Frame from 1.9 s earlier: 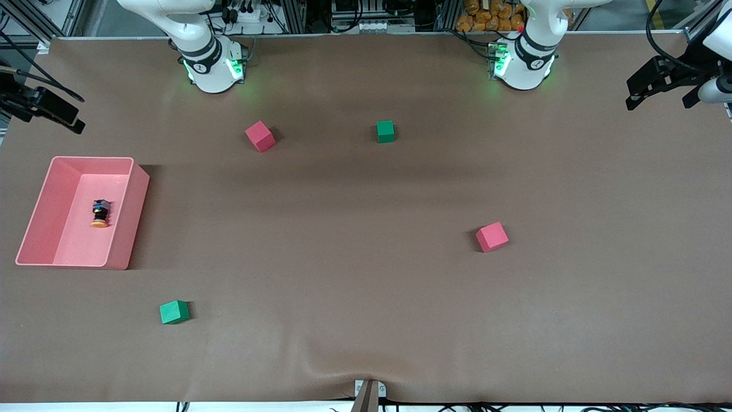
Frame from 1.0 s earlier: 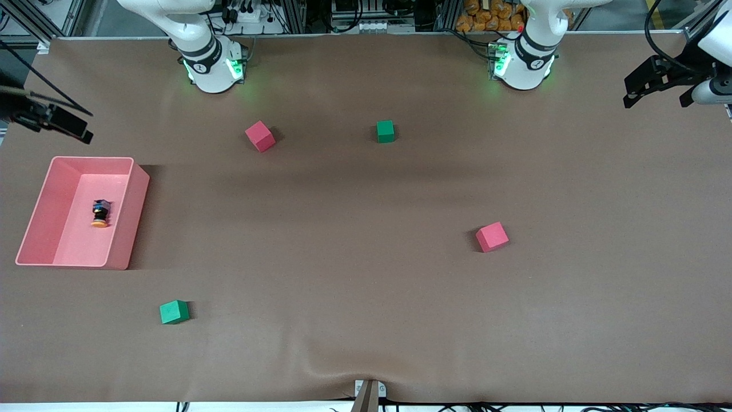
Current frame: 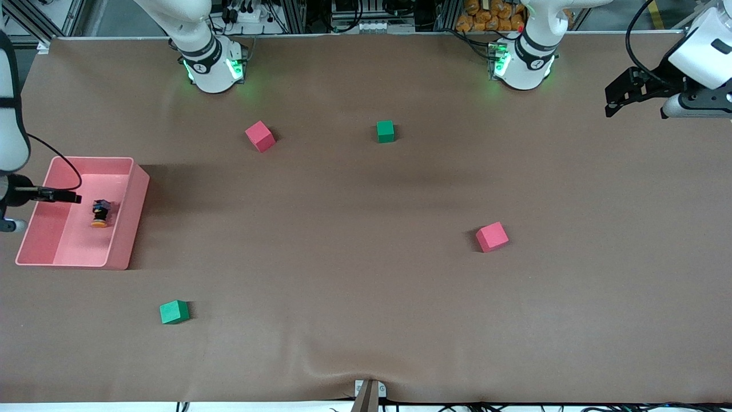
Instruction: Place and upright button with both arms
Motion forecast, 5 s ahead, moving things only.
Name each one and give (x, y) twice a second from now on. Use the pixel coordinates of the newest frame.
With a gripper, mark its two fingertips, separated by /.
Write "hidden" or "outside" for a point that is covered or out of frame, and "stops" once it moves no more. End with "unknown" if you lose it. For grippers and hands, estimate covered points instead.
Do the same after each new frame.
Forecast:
black push button with orange cap: (101, 213) (101, 213) (101, 213) (77, 209) (81, 203) (200, 209) (325, 214) (340, 214) (356, 214) (371, 214) (371, 214)
robot's left gripper: (609, 114)/(660, 114) (610, 114)/(662, 114) (615, 113)/(667, 113) (618, 113)/(670, 113) (648, 111)/(701, 107) (657, 104)/(711, 99) (661, 106)/(714, 101) (638, 120)/(689, 118) (590, 133)/(637, 135) (518, 155)/(557, 164) (447, 179)/(483, 187)
robot's right gripper: (46, 197)/(78, 200) (77, 213)/(104, 214) (84, 218)/(107, 218) (80, 217)/(90, 216) (68, 211)/(80, 210) (199, 222)/(211, 221) (325, 222)/(337, 221) (360, 220)/(371, 218) (361, 223)/(378, 221) (332, 228)/(364, 228) (235, 242)/(270, 251)

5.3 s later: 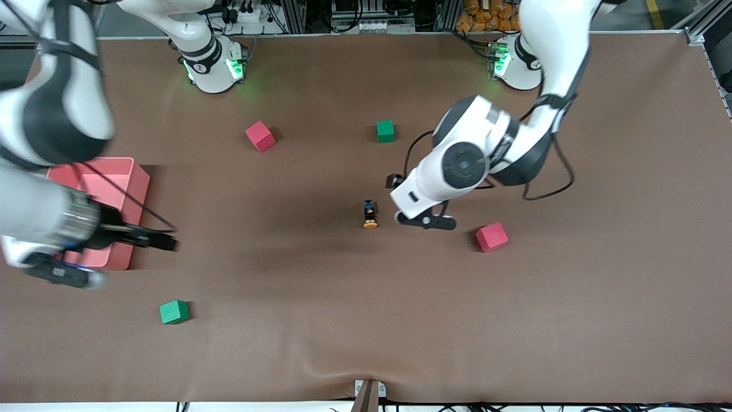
black push button with orange cap: (371, 214) (371, 214) hidden hidden hidden hidden hidden hidden (344, 232) (335, 228) (336, 230)
robot's left gripper: (397, 187)/(432, 191) (364, 204)/(395, 206) (352, 208)/(382, 209) (352, 210)/(378, 210) (356, 210)/(376, 210) (360, 210)/(373, 210) (355, 215)/(366, 213) (343, 224)/(354, 222) (331, 230)/(343, 227) (328, 229)/(339, 228) (336, 235)/(346, 235)
robot's right gripper: (140, 238)/(176, 246) (50, 170)/(92, 178) (37, 130)/(80, 138) (37, 140)/(83, 145) stops

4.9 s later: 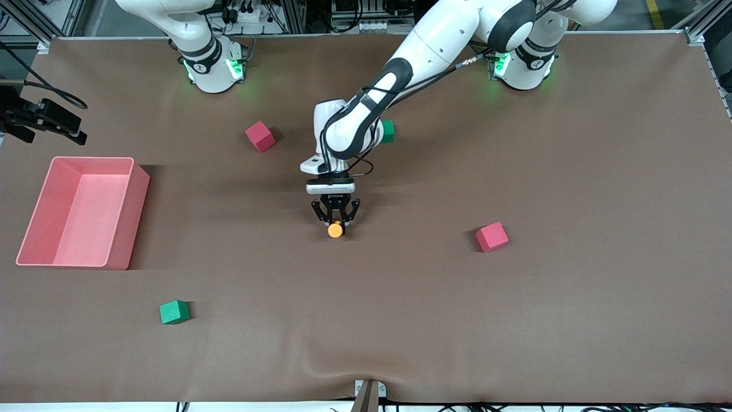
robot's left gripper: (332, 234)/(343, 234) (335, 233)/(346, 233) (333, 231)/(353, 231) (320, 221)/(349, 218) (307, 189)/(335, 178) (331, 185)/(364, 171) (449, 183)/(492, 168) (548, 185)/(596, 175) (597, 137)/(648, 134) (598, 117)/(647, 114) (611, 121)/(660, 116)

